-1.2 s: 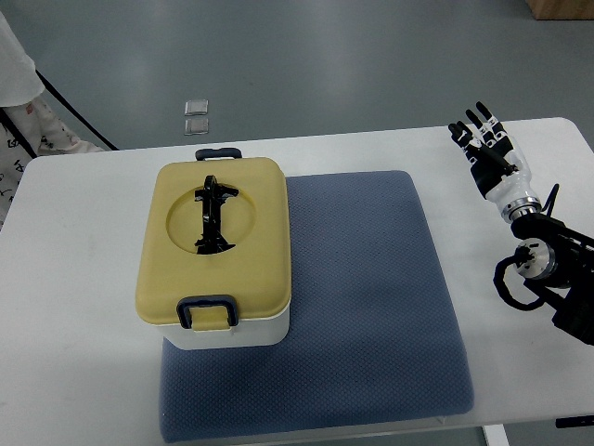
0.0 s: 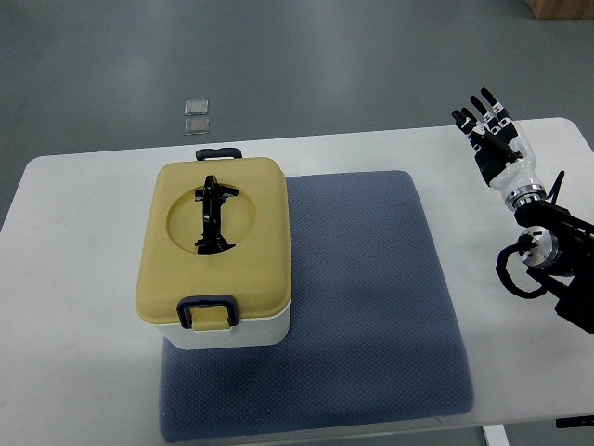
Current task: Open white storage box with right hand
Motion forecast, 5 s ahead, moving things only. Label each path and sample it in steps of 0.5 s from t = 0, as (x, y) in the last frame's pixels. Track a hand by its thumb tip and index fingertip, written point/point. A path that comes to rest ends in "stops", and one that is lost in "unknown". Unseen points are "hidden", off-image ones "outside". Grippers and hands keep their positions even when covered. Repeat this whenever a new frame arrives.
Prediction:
yellow box lid with black handle: (214, 238) (214, 238) (214, 238) (214, 238) (214, 238) (214, 238) (216, 238) (215, 235) (202, 222) (236, 166) (301, 151)
white and black robot hand: (457, 123)/(454, 112) (396, 118)/(363, 86) (335, 114)/(272, 59) (287, 133)/(208, 78) (257, 188)/(183, 167) (235, 219)/(179, 221) (229, 215)/(199, 222) (228, 209)/(205, 217) (220, 178)/(192, 183) (259, 117)/(229, 117) (328, 108)/(300, 104)

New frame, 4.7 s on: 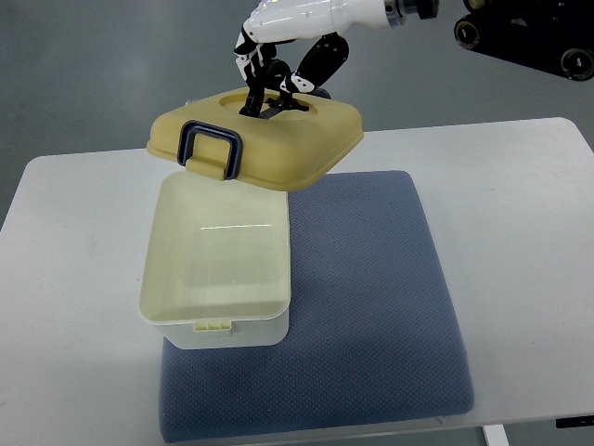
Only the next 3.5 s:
yellow box lid with black handle: (258, 136) (330, 161) (377, 191) (378, 219) (372, 236) (368, 244) stops
white and black robot hand: (284, 87)/(254, 84) (358, 122)/(332, 118) (408, 159)/(384, 154) (401, 191)/(378, 187) (382, 215)/(357, 210) (383, 239)/(325, 189) (345, 176)/(330, 107) (381, 110)/(392, 89)

